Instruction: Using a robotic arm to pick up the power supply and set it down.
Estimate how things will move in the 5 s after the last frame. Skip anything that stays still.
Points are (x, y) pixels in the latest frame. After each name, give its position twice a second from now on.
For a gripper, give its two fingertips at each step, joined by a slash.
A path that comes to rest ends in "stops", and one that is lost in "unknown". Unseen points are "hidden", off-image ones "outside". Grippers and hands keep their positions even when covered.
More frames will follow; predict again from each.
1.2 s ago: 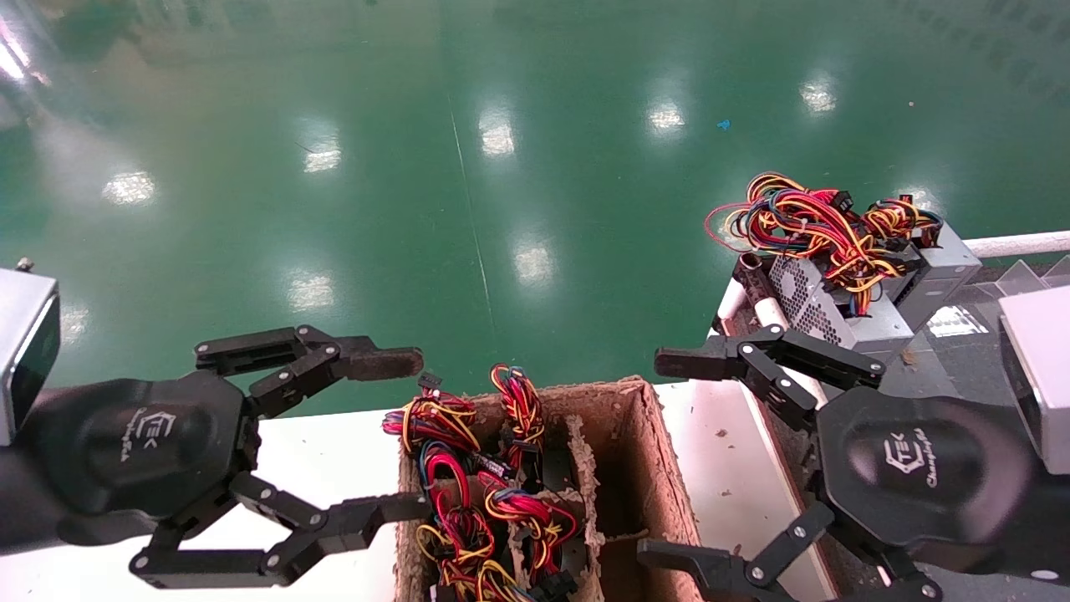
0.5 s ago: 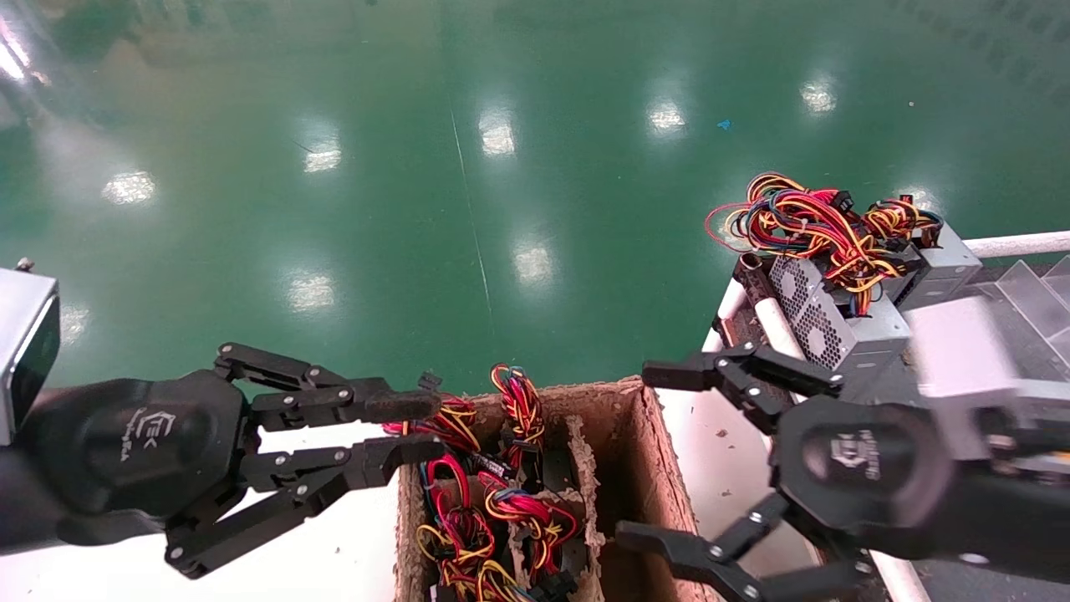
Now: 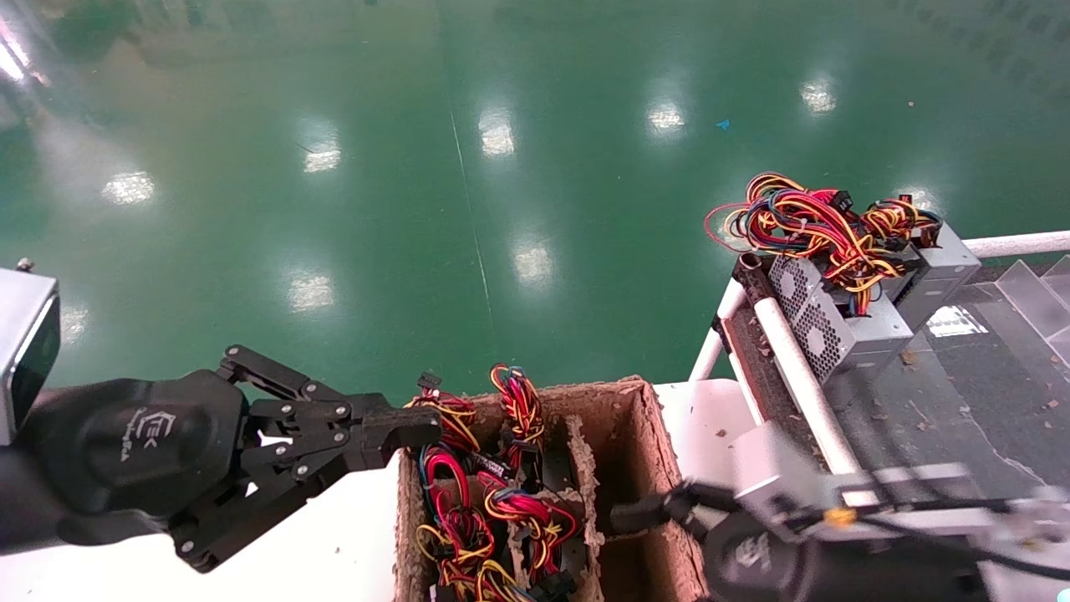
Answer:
grey power supply with coloured cables: hidden hidden hidden hidden hidden hidden (652, 413) (874, 146) (981, 219) (1009, 346) (949, 350)
robot's left gripper: (444, 433)/(443, 420) (444, 433)/(443, 419) (442, 456)/(439, 399) (429, 501)/(423, 366) (415, 527)/(409, 350) stops
robot's right gripper: outside/(624, 533) outside/(586, 600) outside/(561, 597) outside outside/(549, 600) (576, 543)/(578, 530) (709, 338)/(712, 326) outside outside outside (1048, 251)/(1056, 245)

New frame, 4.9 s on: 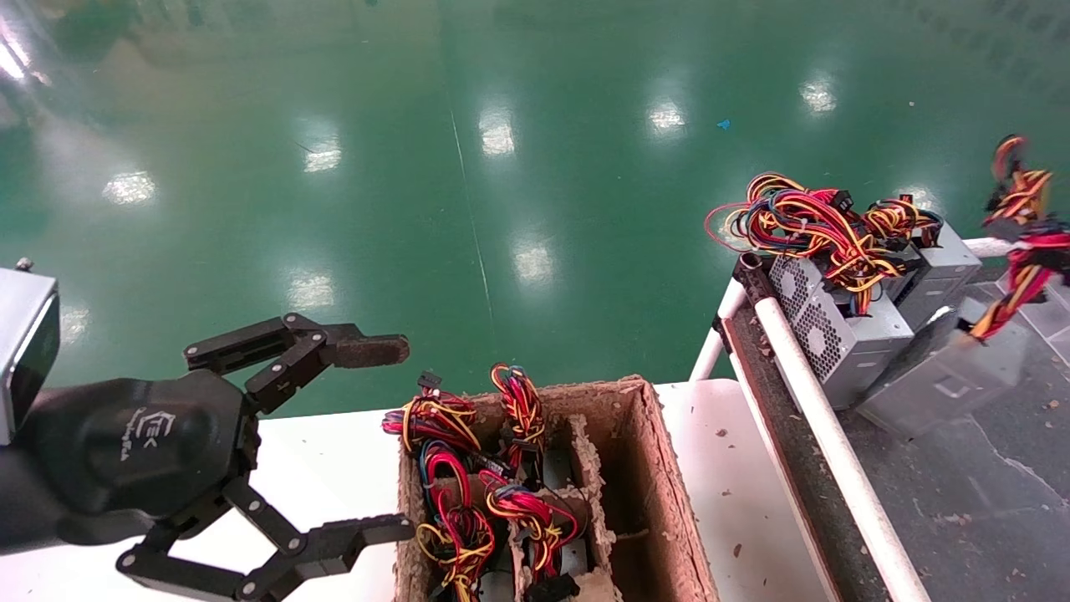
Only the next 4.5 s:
grey power supply with coloured cables: (953, 355) (931, 333) (910, 319) stops
robot's right gripper: (1066, 254)/outside (998, 232)/(1005, 227) (958, 219)/(966, 214) (954, 222)/(967, 212) (945, 247)/(981, 221) (964, 228)/(1025, 184) (910, 230)/(969, 171) (829, 278)/(872, 205) (751, 370)/(777, 274) (702, 472)/(715, 349)

